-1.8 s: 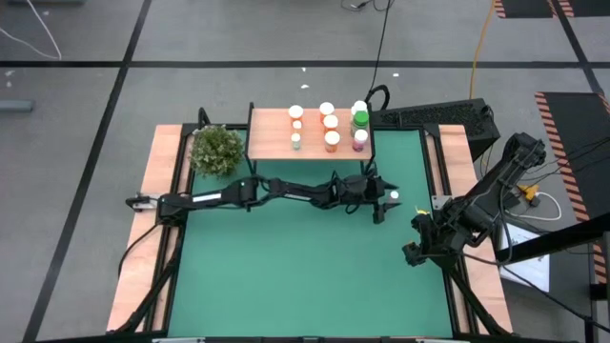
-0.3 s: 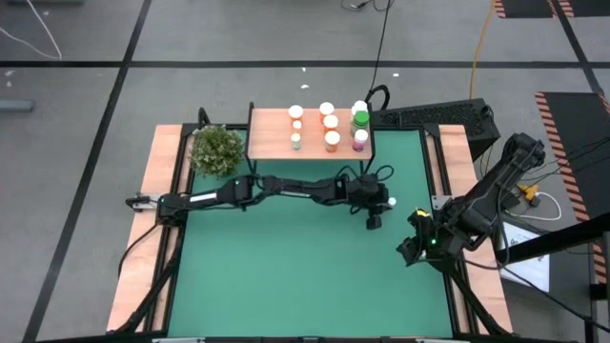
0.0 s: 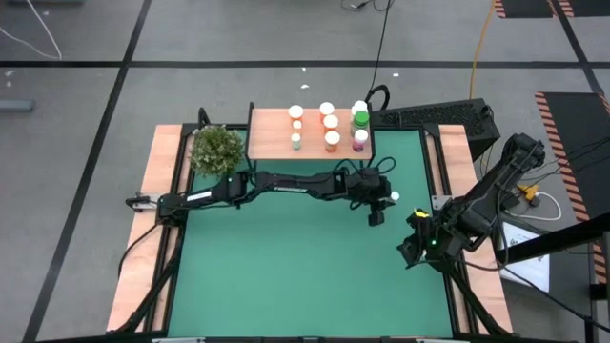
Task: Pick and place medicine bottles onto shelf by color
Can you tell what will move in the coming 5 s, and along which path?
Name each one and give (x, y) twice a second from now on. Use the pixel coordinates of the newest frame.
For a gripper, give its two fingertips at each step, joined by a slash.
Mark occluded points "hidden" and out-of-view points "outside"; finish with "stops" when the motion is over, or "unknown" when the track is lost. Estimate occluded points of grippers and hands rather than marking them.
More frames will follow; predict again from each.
pink bottle with white cap: (393, 199) (392, 182) (393, 179) (394, 176) (394, 173) (395, 177) (396, 180) (396, 181) (397, 179) (397, 176) (397, 173)
left gripper: (395, 195)/(396, 203) (395, 179)/(396, 189) (396, 179)/(398, 190) (402, 177)/(401, 188) (408, 176)/(404, 187) (406, 180)/(404, 190) (404, 183)/(405, 192) (403, 183)/(404, 194) (404, 180)/(405, 192) (404, 173)/(402, 190) (402, 165)/(396, 188)
right gripper: (405, 269)/(408, 242) (406, 262)/(398, 231) (389, 224)/(396, 213) (404, 207)/(403, 195) (418, 190)/(411, 176) (412, 189)/(401, 172) (408, 190)/(399, 174) (405, 191)/(401, 178) (405, 189)/(402, 178) (406, 186)/(403, 176) (406, 183)/(404, 174)

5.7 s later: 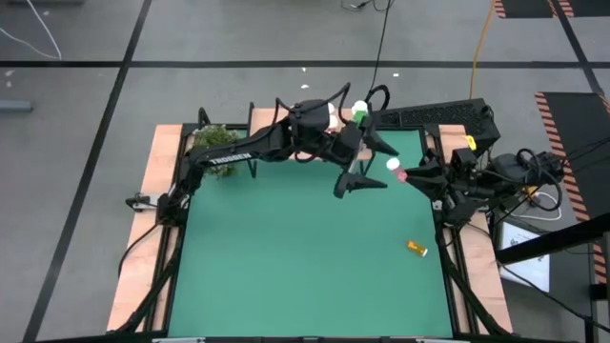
left gripper: (399, 154)/(388, 186) (388, 146)/(378, 176) (382, 138)/(375, 168) (380, 132)/(379, 164) (388, 140)/(386, 167) (394, 146)/(391, 170) (396, 147)/(394, 168) (396, 149)/(394, 169) (396, 151)/(393, 171) (395, 153)/(393, 171) (393, 159)/(391, 172)

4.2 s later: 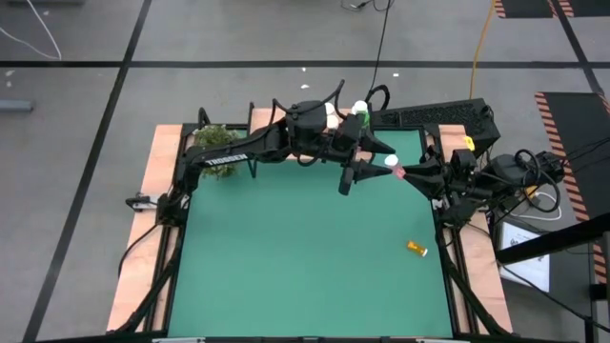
pink bottle with white cap: (395, 167) (391, 170) (386, 167) (365, 148) (330, 110) (299, 87) (282, 98) (276, 111) stops
left gripper: (396, 152)/(393, 171) (394, 155)/(392, 172) (389, 158)/(387, 169) (368, 140)/(367, 150) (332, 102)/(334, 112) (301, 79)/(304, 88) (284, 92)/(287, 99) (279, 105)/(281, 111) (281, 105)/(284, 114) (285, 101)/(291, 115) (290, 97)/(297, 116)
right gripper: (402, 176)/(401, 167) (397, 178)/(396, 170) (397, 177)/(396, 168) (394, 171)/(395, 158) (396, 161)/(400, 150) (394, 157)/(401, 146) (393, 152)/(402, 144) (401, 141)/(412, 135) (405, 158)/(416, 151) (405, 195)/(413, 185) (405, 232)/(410, 219)

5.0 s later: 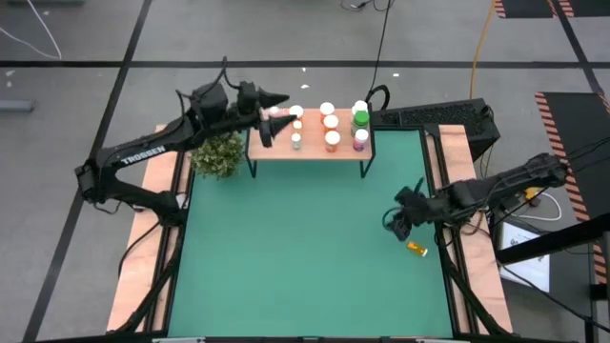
amber bottle with white cap: (417, 249) (417, 249) hidden hidden (384, 254) (365, 237) (348, 224) (341, 214) (334, 205) (331, 202) (334, 193)
left gripper: (290, 97)/(297, 116) (309, 135)/(316, 155) (306, 165)/(318, 184) (295, 200)/(307, 220) (264, 226)/(275, 242) (233, 232)/(238, 248) (234, 229)/(239, 246) (247, 212)/(248, 232) (259, 195)/(257, 217) (299, 187)/(299, 212) (324, 195)/(326, 217)
right gripper: (405, 232)/(410, 219) (414, 250)/(419, 237) (414, 252)/(419, 243) (413, 253)/(417, 245) (385, 253)/(391, 249) (360, 234)/(366, 232) (343, 220)/(349, 218) (339, 213)/(341, 209) (335, 207)/(333, 199) (334, 203)/(330, 195) (335, 194)/(332, 186)

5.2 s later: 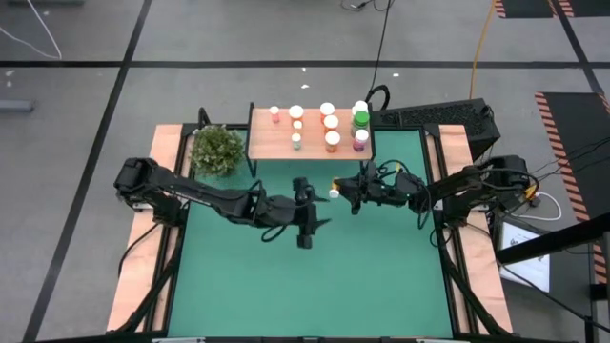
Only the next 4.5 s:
amber bottle with white cap: (335, 188) (337, 183) (339, 179) (340, 175) (339, 173) (335, 171) (296, 150) (271, 132) hidden hidden
left gripper: (330, 200)/(332, 220) (334, 182)/(339, 198) (334, 174)/(341, 188) (336, 172)/(341, 183) (334, 172)/(339, 181) (329, 170)/(335, 179) (292, 147)/(297, 156) (269, 129)/(272, 136) (269, 125)/(271, 132) (269, 121)/(271, 129)
right gripper: (336, 189)/(334, 181) (340, 185)/(338, 177) (342, 181)/(340, 172) (343, 177)/(341, 168) (342, 175)/(343, 166) (340, 171)/(346, 161) (343, 183)/(347, 174) (341, 191)/(343, 182) stops

